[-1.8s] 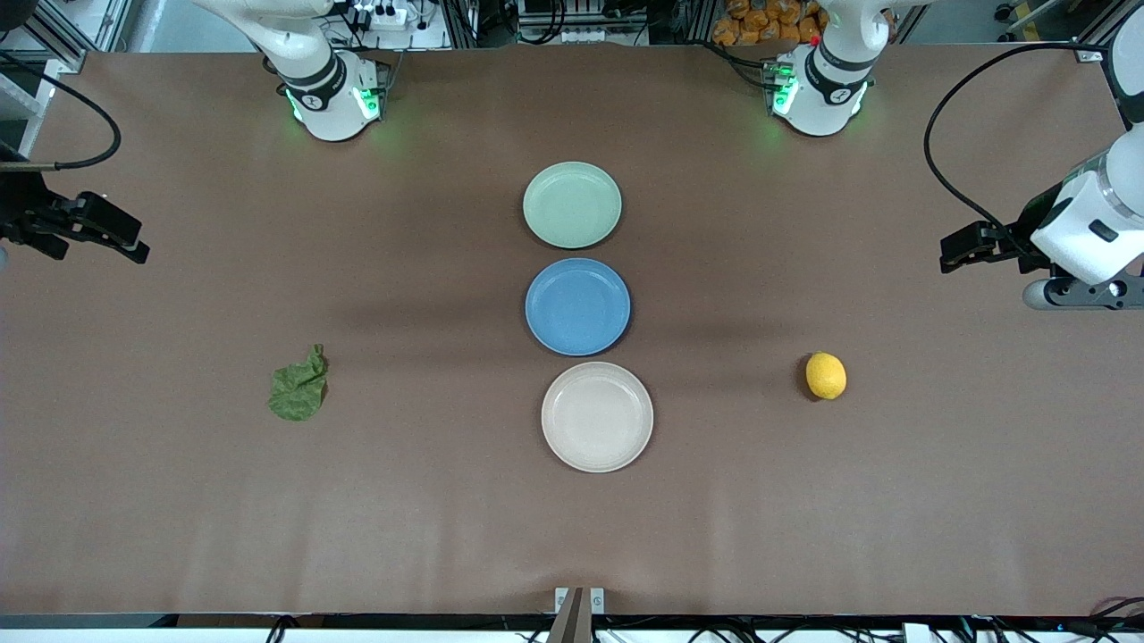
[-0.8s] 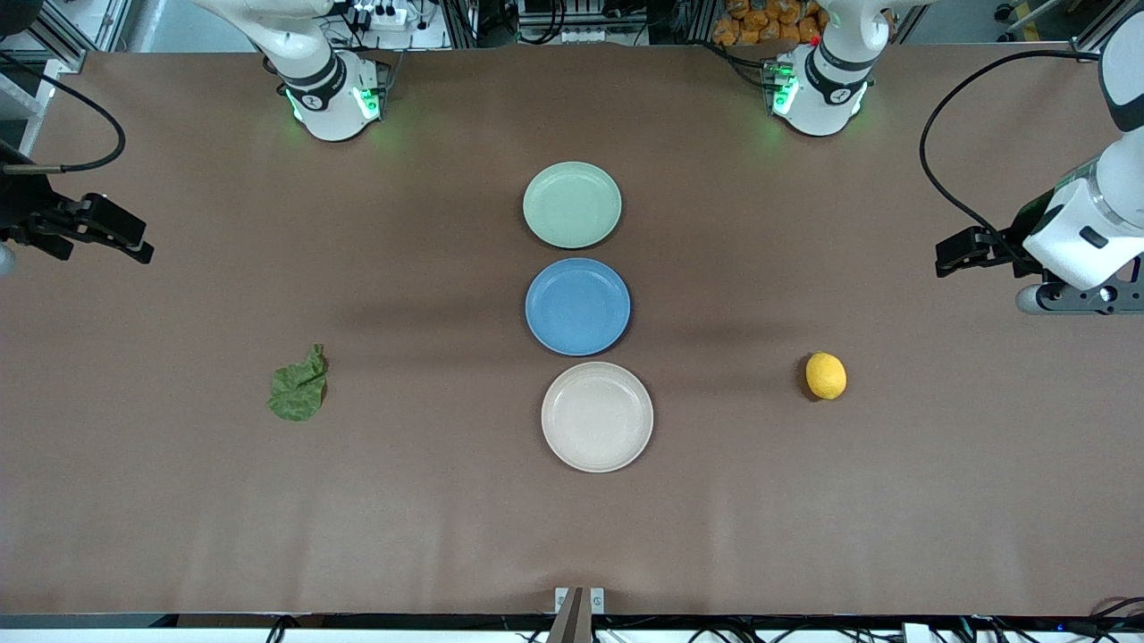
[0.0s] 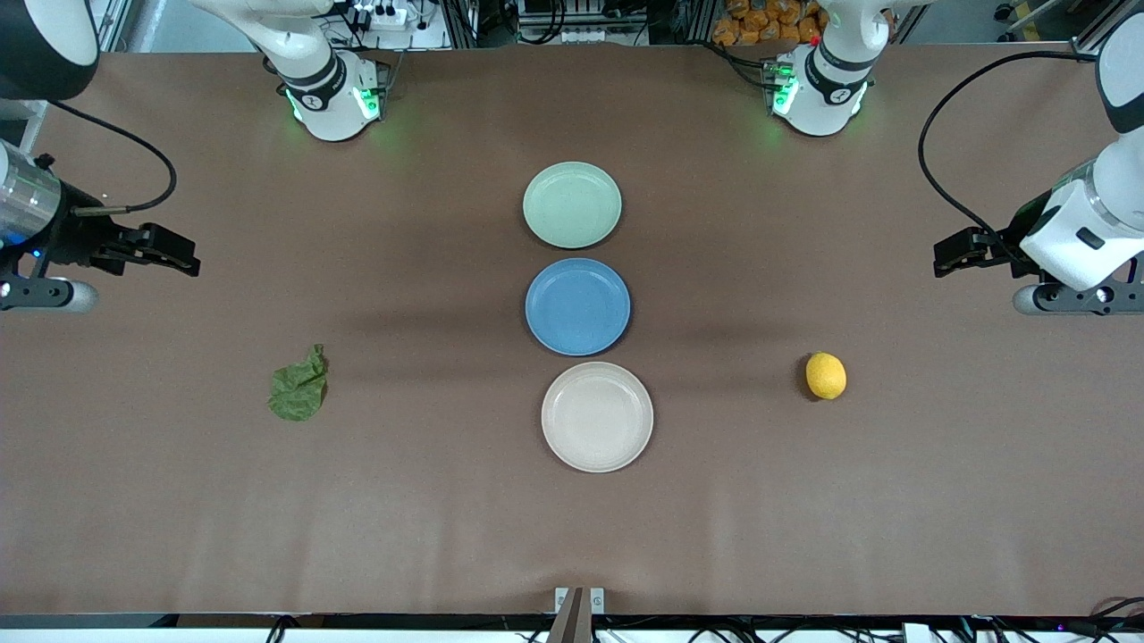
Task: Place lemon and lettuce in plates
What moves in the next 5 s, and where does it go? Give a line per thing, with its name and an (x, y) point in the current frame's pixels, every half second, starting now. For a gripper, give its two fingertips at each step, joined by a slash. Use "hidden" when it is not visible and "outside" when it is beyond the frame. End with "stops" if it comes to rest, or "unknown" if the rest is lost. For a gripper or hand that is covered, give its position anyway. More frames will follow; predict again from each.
robot's left gripper: (938, 272)/(1008, 272) (937, 273)/(1007, 272) (922, 286)/(989, 286) (884, 327)/(946, 329) (847, 350)/(904, 353) (825, 358)/(878, 361) (810, 364)/(860, 367) (804, 371)/(851, 375) (795, 376)/(841, 381) (795, 379)/(839, 384) (805, 385)/(833, 388)
robot's right gripper: (126, 268)/(195, 269) (139, 279)/(205, 280) (153, 300)/(216, 302) (185, 322)/(243, 325) (214, 332)/(266, 336) (231, 343)/(279, 348) (235, 356)/(281, 362) (250, 368)/(294, 373) (264, 374)/(306, 380) stops

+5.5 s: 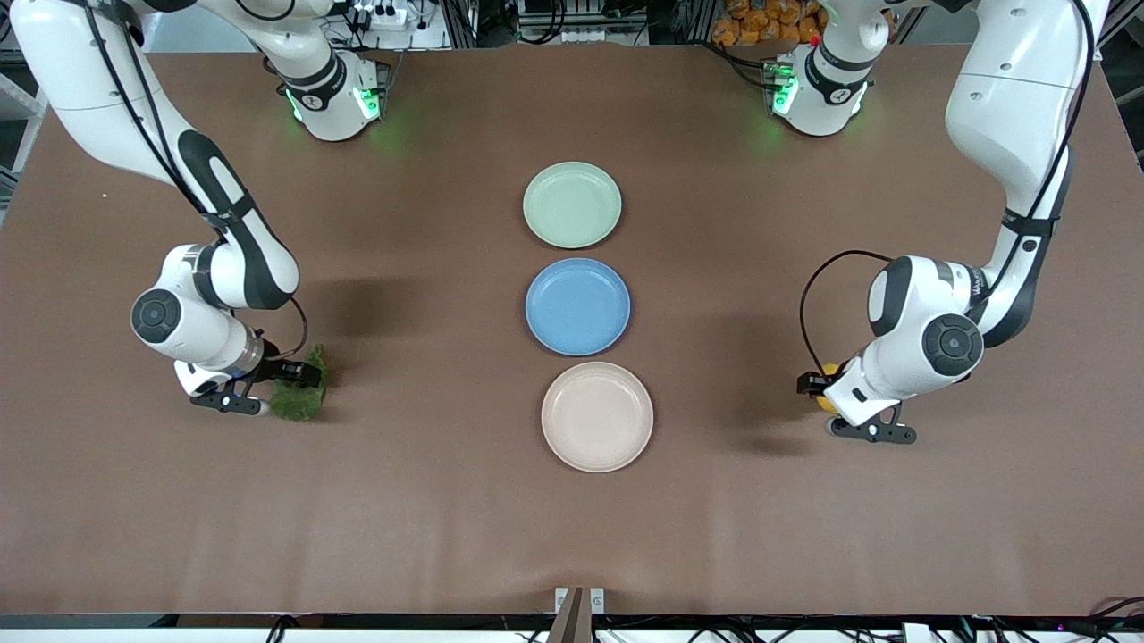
yellow lemon: (831, 388) (778, 393) (724, 401) (677, 408) (636, 412) (614, 406) (602, 404) stops
green lettuce leaf: (298, 388) (293, 390) (291, 388) (312, 372) (336, 352) (365, 315) (407, 287) (465, 257) (511, 228) (539, 213) (553, 209)
robot's left gripper: (809, 395)/(839, 399) (765, 403)/(795, 405) (704, 410)/(735, 410) (651, 423)/(682, 422) (615, 427)/(645, 424) (586, 411)/(614, 409) (585, 409)/(613, 408) (580, 410)/(622, 408) (580, 417)/(627, 414) (611, 415)/(661, 408) (697, 418)/(747, 408)
robot's right gripper: (273, 375)/(315, 382) (293, 381)/(307, 383) (295, 381)/(296, 381) (332, 363)/(334, 364) (340, 342)/(341, 342) (363, 304)/(364, 305) (417, 272)/(419, 273) (476, 247)/(478, 248) (527, 211)/(529, 212) (554, 206)/(555, 207) (567, 196)/(568, 197)

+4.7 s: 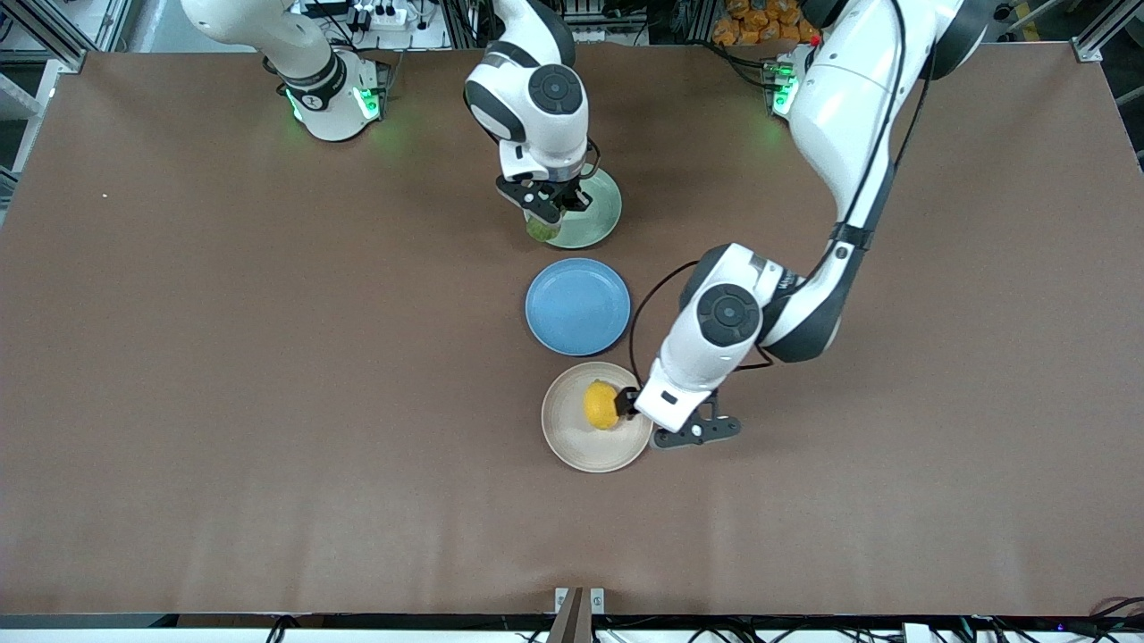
robot's left gripper: (630, 415)/(680, 406) (725, 417)/(776, 408) (834, 404)/(889, 401) (862, 380)/(920, 379) (915, 374)/(975, 368) (946, 327)/(1014, 321) (970, 284)/(1044, 280) (957, 265)/(1031, 264) (959, 259)/(1033, 258) (950, 262)/(1022, 262) (947, 267)/(1019, 266)
robot's right gripper: (559, 205)/(561, 206) (566, 193)/(572, 197) (554, 196)/(584, 220) (530, 236)/(569, 260) (492, 278)/(536, 298) (414, 327)/(460, 346) (338, 356)/(381, 377) (285, 349)/(332, 362) (261, 319)/(313, 327) (267, 280)/(319, 286) (220, 271)/(276, 276)

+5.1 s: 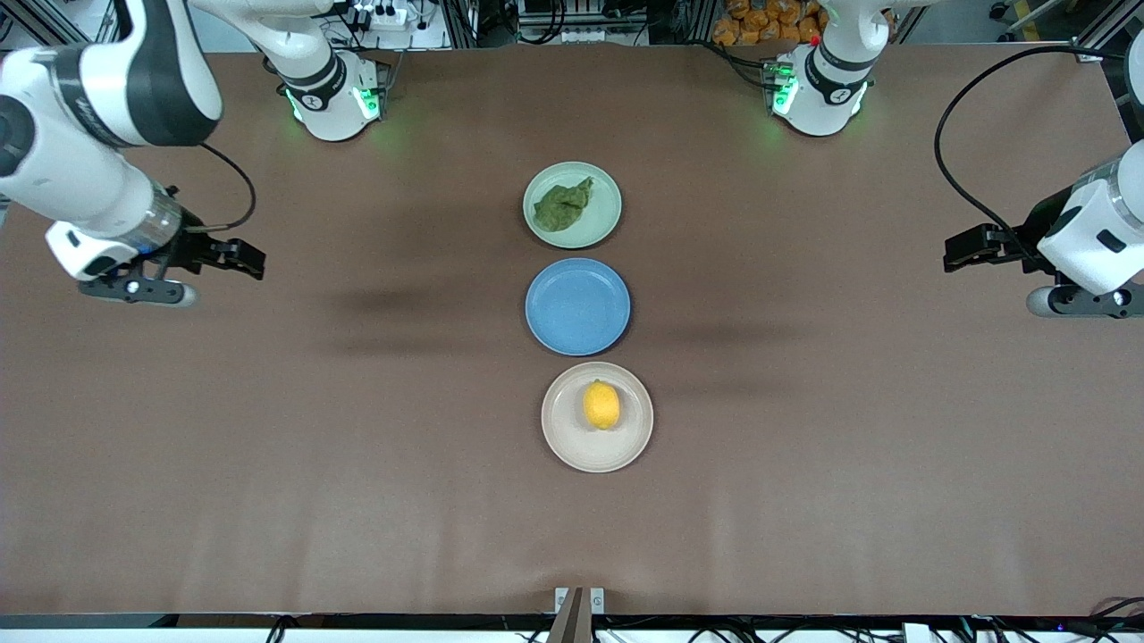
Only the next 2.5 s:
robot's right gripper: (199, 268)/(257, 274) (133, 263)/(201, 264) (79, 217)/(155, 213) (85, 205)/(159, 199) stops

